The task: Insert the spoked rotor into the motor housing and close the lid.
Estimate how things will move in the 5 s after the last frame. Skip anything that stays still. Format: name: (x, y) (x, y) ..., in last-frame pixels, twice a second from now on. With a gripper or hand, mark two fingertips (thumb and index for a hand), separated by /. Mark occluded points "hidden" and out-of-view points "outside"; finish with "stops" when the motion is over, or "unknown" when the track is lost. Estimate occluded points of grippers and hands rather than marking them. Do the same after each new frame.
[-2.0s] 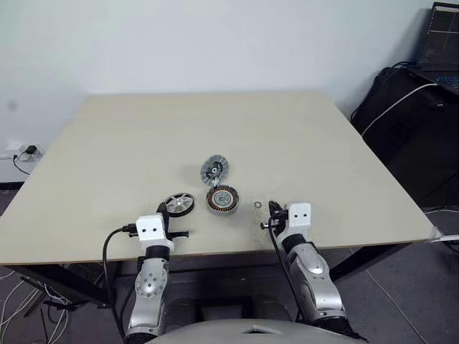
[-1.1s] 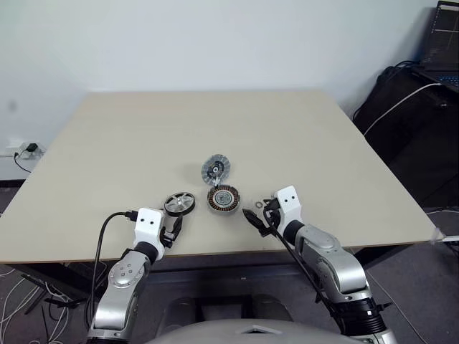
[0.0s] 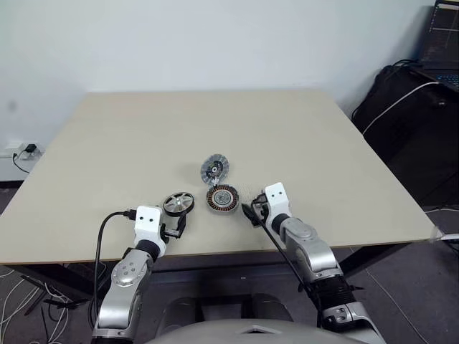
small metal ring: (258, 205) (257, 205) hidden hidden hidden hidden hidden (220, 197) (220, 197) hidden hidden
right gripper: (242, 204)/(261, 197) (253, 205)/(257, 203) (249, 194)/(252, 191) (227, 190)/(229, 188) (220, 196)/(222, 194) (218, 198)/(221, 196) (218, 196)/(221, 193) (217, 194)/(221, 191) (217, 190)/(221, 187) (214, 192)/(218, 190) (214, 196)/(218, 194)

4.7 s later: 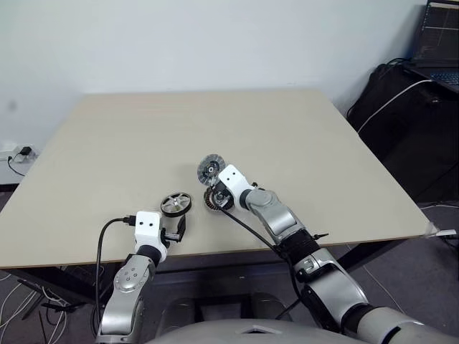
left gripper: (160, 212)/(184, 215) (160, 212)/(184, 215) (160, 212)/(184, 215) (160, 212)/(184, 215) (160, 212)/(184, 215) (160, 212)/(184, 215) (158, 212)/(182, 213) (149, 208)/(174, 199) (152, 204)/(174, 192) (166, 205)/(184, 194) (173, 201)/(181, 193)
right gripper: (214, 195)/(217, 193) (214, 196)/(218, 194) (215, 198)/(218, 195) (216, 198)/(219, 196) (217, 197)/(220, 195) (216, 196)/(219, 194) (218, 194)/(221, 191) (221, 183)/(224, 180) (231, 182)/(233, 180) (235, 181)/(237, 179) (235, 181)/(237, 179)

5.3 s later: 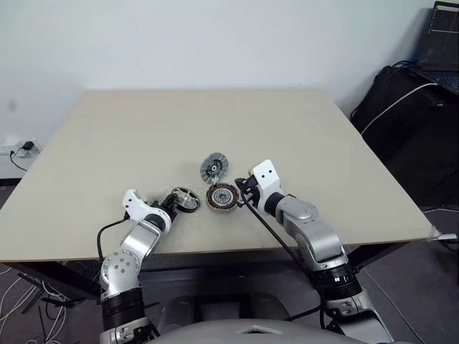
spoked rotor: (185, 200) (166, 174) (214, 165) (225, 191) (225, 189) (222, 194) stops
left gripper: (174, 198)/(176, 193) (152, 176)/(154, 172) (196, 166)/(199, 162) (213, 190)/(214, 186) (213, 187)/(215, 183) (213, 183)/(214, 178) (203, 191)/(218, 183) (188, 199)/(197, 201) (184, 210)/(189, 210) stops
right gripper: (235, 181)/(237, 178) (237, 182)/(239, 180) (247, 193)/(249, 191) (255, 200)/(257, 198) (256, 200)/(258, 198) (255, 199)/(257, 196) (252, 196)/(255, 193) (227, 189)/(229, 186) (220, 195)/(222, 192) (220, 196)/(222, 193) (220, 199)/(222, 196)

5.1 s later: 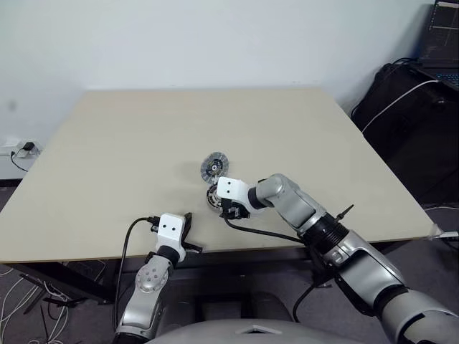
spoked rotor: (222, 196) (222, 196) (226, 198) (230, 203) (225, 207) stops
motor housing with copper coils: (222, 198) (222, 198) (226, 200) (230, 205) (225, 209) stops
round gray motor lid: (214, 168) (214, 168) (222, 170) (235, 175) (236, 178) (233, 177) (232, 178) (234, 178) (235, 179) (241, 182) (247, 186)
right gripper: (219, 200)/(222, 196) (220, 203)/(224, 194) (222, 209)/(231, 191) (221, 213)/(236, 194) (213, 213)/(230, 195) (210, 213)/(224, 190) (229, 222)/(234, 196) (233, 221)/(234, 197) (229, 220)/(231, 196) (225, 219)/(230, 197) (221, 218)/(229, 197)

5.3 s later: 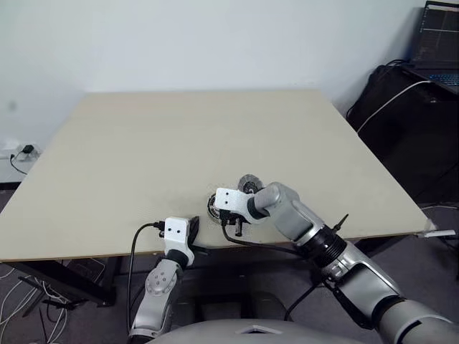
round gray motor lid: (250, 188) (251, 194) (253, 200) (254, 199) (253, 199) (249, 198) (239, 196) (228, 197) (226, 201) (225, 201) hidden
right gripper: (218, 217)/(229, 197) (208, 209)/(219, 190) (200, 184)/(207, 171) (260, 155)/(282, 143) (274, 199)/(290, 183) (258, 206)/(263, 198) (242, 201)/(243, 199) (231, 200)/(233, 197) (226, 201)/(228, 198) (200, 185)/(202, 182) (196, 183)/(198, 180)
human hand: outside outside outside outside outside outside outside outside (417, 305)/(409, 294) (276, 218)/(266, 210) (233, 193)/(223, 186)

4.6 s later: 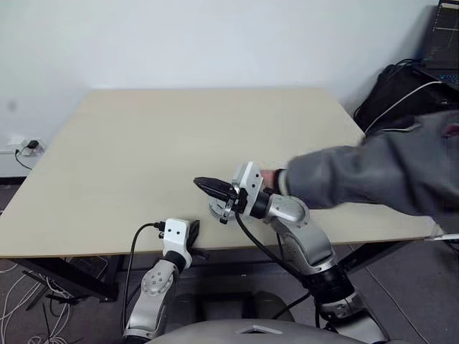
round gray motor lid: (224, 201) hidden hidden (238, 195) (238, 195) (237, 195) (231, 197) (224, 201) stops
right gripper: (194, 181)/(196, 178) (196, 183)/(199, 181) (196, 185)/(199, 182) (231, 157)/(235, 156) (250, 183)/(253, 181) (231, 191)/(234, 188) (226, 189)/(228, 186) (221, 193)/(223, 191) (227, 183)/(230, 180) (221, 202)/(236, 185) (216, 210)/(234, 190)
human hand: (240, 196)/(231, 188) (231, 192)/(221, 185) (305, 219)/(294, 203) outside outside outside outside outside outside outside outside

